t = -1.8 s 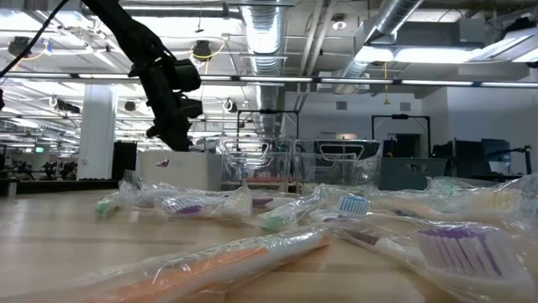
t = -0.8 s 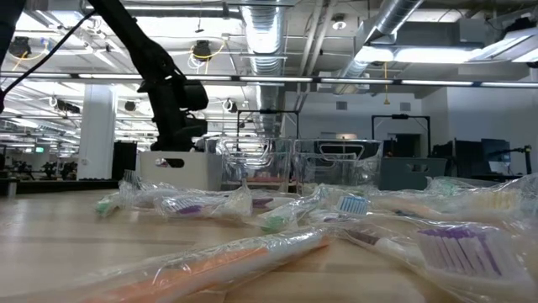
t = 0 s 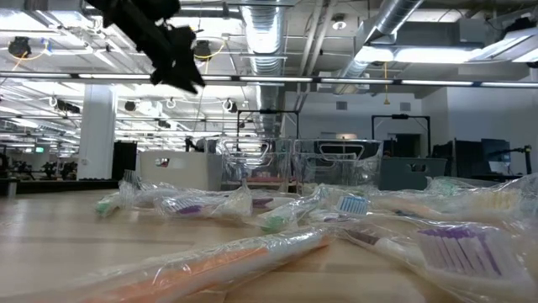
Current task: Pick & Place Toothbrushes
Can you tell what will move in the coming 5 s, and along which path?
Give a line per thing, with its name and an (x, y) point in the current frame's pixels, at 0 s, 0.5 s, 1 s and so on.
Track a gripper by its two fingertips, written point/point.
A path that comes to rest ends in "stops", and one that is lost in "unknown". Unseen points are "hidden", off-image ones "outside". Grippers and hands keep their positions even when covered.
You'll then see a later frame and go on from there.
orange toothbrush with yellow bristles: (437, 205) (437, 205) (437, 205) (437, 205) (437, 205) (437, 205) (434, 205) (430, 206) (435, 207) (431, 195) (378, 120)
wrapped toothbrush with blue bristles: (350, 205) (350, 205) (350, 205) (350, 205) (350, 205) (350, 205) (350, 205) (351, 205) (358, 205) (363, 208) (364, 206)
robot's left gripper: (199, 91)/(205, 84) outside outside outside outside outside outside outside outside outside outside
robot's right gripper: outside outside outside/(334, 1) (362, 9)/(375, 36) (412, 115)/(431, 128) (406, 166)/(445, 174) (404, 209)/(440, 210) (394, 207)/(414, 207) (409, 228)/(431, 226) (419, 214)/(421, 214) (354, 120)/(356, 120)

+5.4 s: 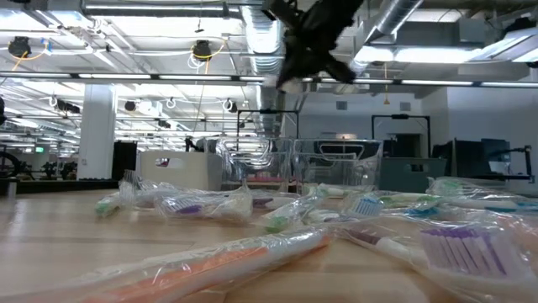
orange toothbrush with yellow bristles: (290, 86) (287, 105) (285, 125) (283, 141) (283, 143) (272, 155) (265, 175) stops
robot's right gripper: (279, 87)/(280, 88) (258, 110)/(258, 110) (265, 147)/(266, 147) (274, 152)/(275, 152) (275, 155)/(277, 156) (266, 152)/(270, 153) (261, 147)/(264, 148) (248, 87)/(251, 89) (293, 18)/(296, 19) outside outside

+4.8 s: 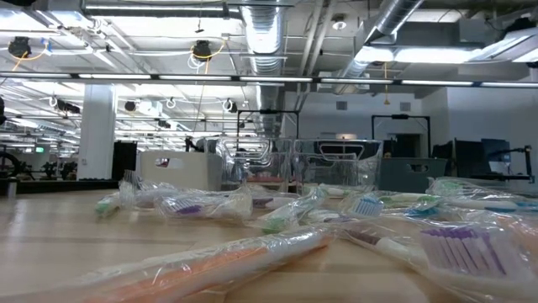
wrapped orange and white toothbrush: (210, 269) (210, 269) (210, 269) (210, 269) (201, 268) (148, 265) (70, 258) (55, 257) stops
wrapped toothbrush with purple bristles: (432, 251) (432, 251) (432, 251) (432, 251) (410, 250) (311, 242) (175, 228) (148, 226) stops
wrapped green toothbrush: (294, 211) (294, 211) (294, 211) (294, 211) (289, 212) (231, 209) (112, 202) (88, 201) stops
wrapped toothbrush with blue bristles: (364, 206) (364, 206) (364, 206) (364, 206) (360, 206) (315, 205) (228, 203) (210, 202) stops
wrapped purple and white toothbrush: (267, 202) (267, 202) (267, 202) (267, 202) (267, 202) (244, 200) (191, 196) (181, 195) stops
wrapped blue and white toothbrush: (479, 205) (479, 205) (479, 205) (479, 205) (471, 201) (410, 200) (312, 207) (293, 208) stops
robot's left gripper: outside outside outside outside outside outside outside outside outside (176, 18)/outside (181, 134)/(188, 125)
robot's right gripper: outside outside outside outside outside (444, 243)/(444, 243) (323, 216)/(323, 216) (293, 131)/(293, 131) outside outside outside

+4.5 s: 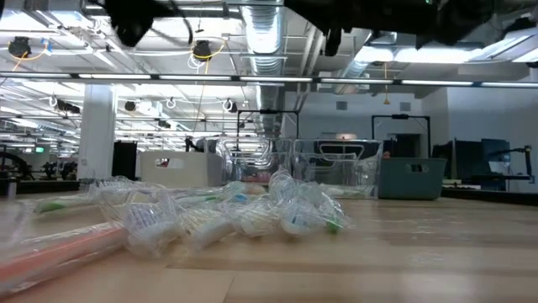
wrapped green toothbrush: (88, 201) (88, 201) (88, 201) (88, 201) (85, 201) (77, 200) (64, 199) (51, 198) (44, 198) stops
wrapped purple and white toothbrush: (181, 195) (181, 195) (181, 195) (181, 195) (180, 195) (178, 196) (179, 153) (181, 109) (182, 90) (185, 107) (188, 120)
robot's left gripper: (176, 18)/outside (181, 134)/(188, 125) (192, 155)/(202, 150) (191, 175)/(200, 171) (187, 187)/(196, 184) (184, 201)/(192, 200) (200, 157)/(201, 156) (205, 80)/(205, 80) (190, 89)/(191, 88) (190, 101)/(190, 101) (199, 118)/(200, 117)
robot's right gripper: outside outside outside outside outside outside outside outside outside (295, 13)/(295, 18) (295, 13)/(296, 16)

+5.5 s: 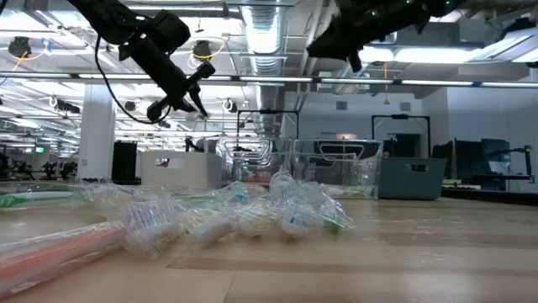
wrapped purple and white toothbrush: (196, 117) (188, 136) (189, 149) (189, 151) hidden hidden hidden hidden hidden hidden hidden
robot's left gripper: (205, 116)/(206, 116) (191, 139)/(192, 138) (193, 158)/(194, 158) (190, 155)/(191, 155) (191, 159)/(192, 159) (197, 163)/(203, 160) (198, 160)/(207, 156) (202, 153)/(203, 153) (202, 152)/(202, 152) (203, 170)/(203, 170) (195, 170)/(195, 170)
robot's right gripper: (306, 49)/(308, 53) (316, 68)/(319, 71) (315, 61)/(317, 65) (315, 61)/(317, 65) (315, 61)/(317, 65) (315, 63)/(318, 66) (316, 65)/(318, 68) (316, 64)/(318, 67) (313, 57)/(316, 60) stops

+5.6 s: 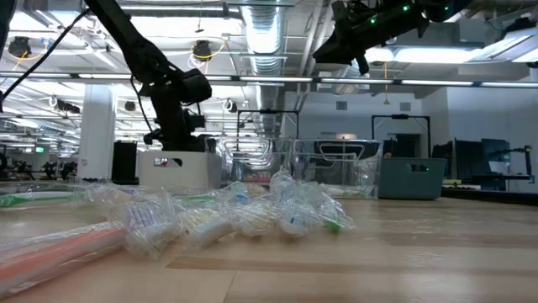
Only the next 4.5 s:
robot's left gripper: (189, 168)/(189, 168) (208, 109)/(208, 109) (209, 99)/(209, 99) (205, 104)/(205, 104) (232, 110)/(232, 110) (237, 95)/(237, 94) (245, 89)/(245, 89) (252, 86)/(252, 86) (268, 73)/(269, 72) (279, 107)/(279, 106)
robot's right gripper: (313, 56)/(315, 60) (313, 55)/(315, 59) (311, 55)/(313, 58) (307, 47)/(308, 50) (304, 40)/(306, 44) outside outside (370, 6)/(364, 15) outside outside

